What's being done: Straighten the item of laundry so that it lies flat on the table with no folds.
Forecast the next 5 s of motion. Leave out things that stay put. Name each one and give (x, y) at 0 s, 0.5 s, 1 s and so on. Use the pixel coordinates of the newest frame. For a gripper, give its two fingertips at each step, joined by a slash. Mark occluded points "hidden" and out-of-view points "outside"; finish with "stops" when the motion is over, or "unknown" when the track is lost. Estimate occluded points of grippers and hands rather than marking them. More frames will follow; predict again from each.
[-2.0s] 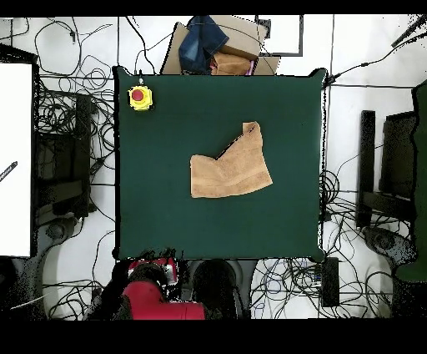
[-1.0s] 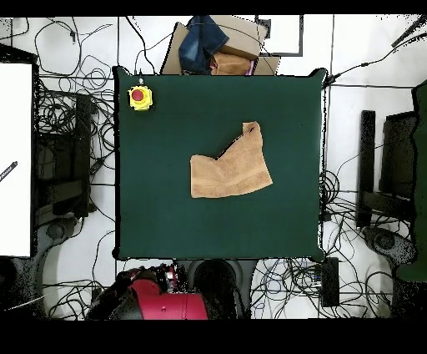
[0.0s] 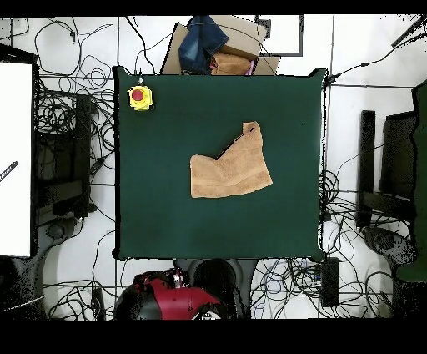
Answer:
robot gripper: (171, 269)/(187, 269) (174, 274)/(191, 275) (177, 272)/(193, 273) (179, 266)/(196, 267) (181, 259)/(198, 261) (186, 260)/(203, 261) (187, 258)/(204, 260) (187, 251)/(203, 252) (186, 240)/(203, 242) (188, 230)/(205, 232) (192, 226)/(209, 227)

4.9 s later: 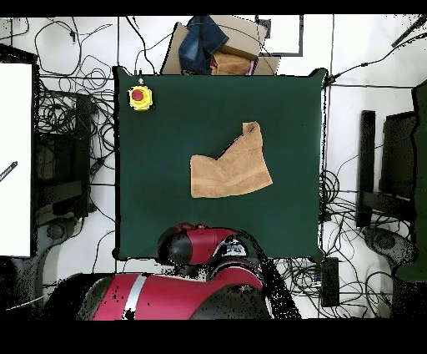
robot gripper: (192, 228)/(209, 229) (193, 217)/(209, 218) (193, 196)/(209, 198) (193, 185)/(210, 187) (197, 183)/(214, 184) (204, 179)/(220, 180) (198, 178)/(215, 179) (194, 175)/(211, 177) (192, 171)/(209, 173) (195, 170)/(212, 171) (199, 171)/(216, 172)

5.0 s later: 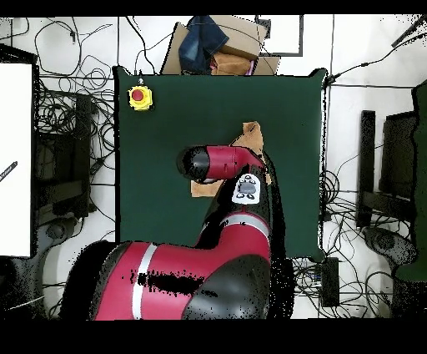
robot gripper: (199, 171)/(216, 172) (201, 171)/(218, 172) (202, 169)/(219, 171) (202, 168)/(219, 169) (202, 165)/(218, 166) (202, 164)/(218, 165) (203, 163)/(219, 164) (209, 158)/(225, 160) stops

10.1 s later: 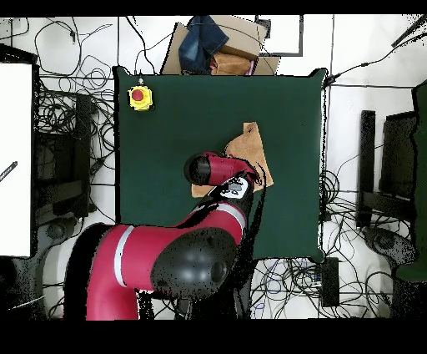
tan cloth: (234, 167) (233, 167) (233, 167) (232, 166) (226, 160) (223, 159) (223, 163) (222, 164) (221, 169) (219, 181) (215, 193)
robot gripper: (209, 158)/(225, 162) (211, 159)/(224, 161) (215, 160)/(219, 161) (214, 160)/(218, 160) (213, 159)/(217, 160) (212, 161)/(216, 162) (212, 165)/(216, 166) (212, 167)/(216, 168) (211, 172)/(215, 172) (209, 182)/(213, 183) (207, 193)/(211, 194)

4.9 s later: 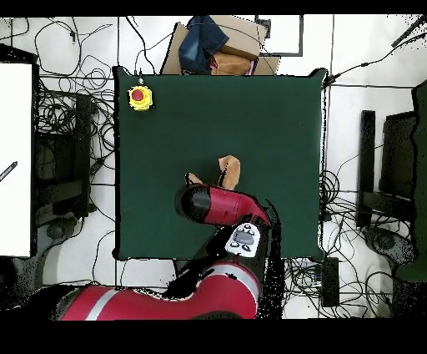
robot gripper: (207, 192)/(211, 193) (205, 195)/(209, 196) (204, 193)/(208, 194) (204, 192)/(207, 193) (200, 191)/(212, 193) (197, 190)/(215, 194) (196, 190)/(214, 194) (196, 190)/(213, 195) (195, 190)/(212, 195) (198, 186)/(214, 191) (199, 179)/(216, 184)

